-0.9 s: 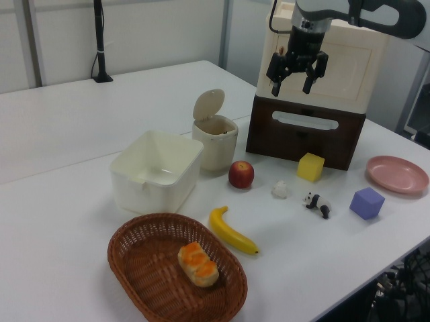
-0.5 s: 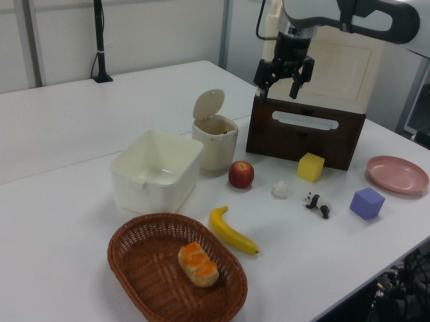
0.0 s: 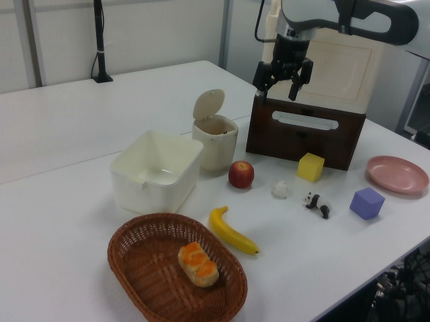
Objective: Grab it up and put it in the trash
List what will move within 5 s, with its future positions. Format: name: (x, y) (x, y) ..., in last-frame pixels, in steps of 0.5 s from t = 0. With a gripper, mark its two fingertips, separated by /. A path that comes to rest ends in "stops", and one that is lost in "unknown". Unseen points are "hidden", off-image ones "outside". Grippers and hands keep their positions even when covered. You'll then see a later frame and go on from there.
crumpled white paper ball: (279, 190) (279, 190) (279, 190) (279, 190) (279, 190) (279, 190) (279, 190) (282, 189) (284, 188) (285, 176) (273, 135)
gripper: (291, 99)/(262, 103) (291, 100)/(262, 104) (288, 106)/(260, 109) (299, 133)/(272, 139) (308, 153)/(282, 159) (300, 168)/(275, 174) (298, 175)/(273, 182) (299, 181)/(275, 190) (292, 188)/(282, 192) (289, 185)/(282, 188) (278, 133)/(273, 134)

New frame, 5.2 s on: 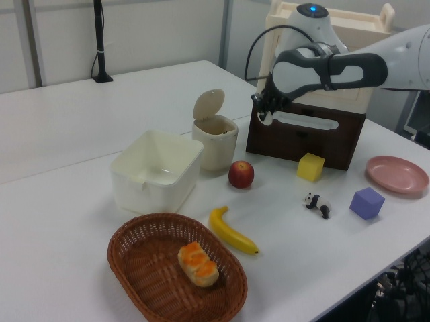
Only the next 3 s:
crumpled white paper ball: (265, 118) (248, 114) (228, 116) hidden hidden hidden hidden
gripper: (267, 118)/(262, 119) (248, 114)/(243, 114) (228, 114)/(223, 114) (223, 122)/(212, 124) (231, 117)/(207, 121) (254, 107)/(228, 113) (302, 101)/(272, 106)

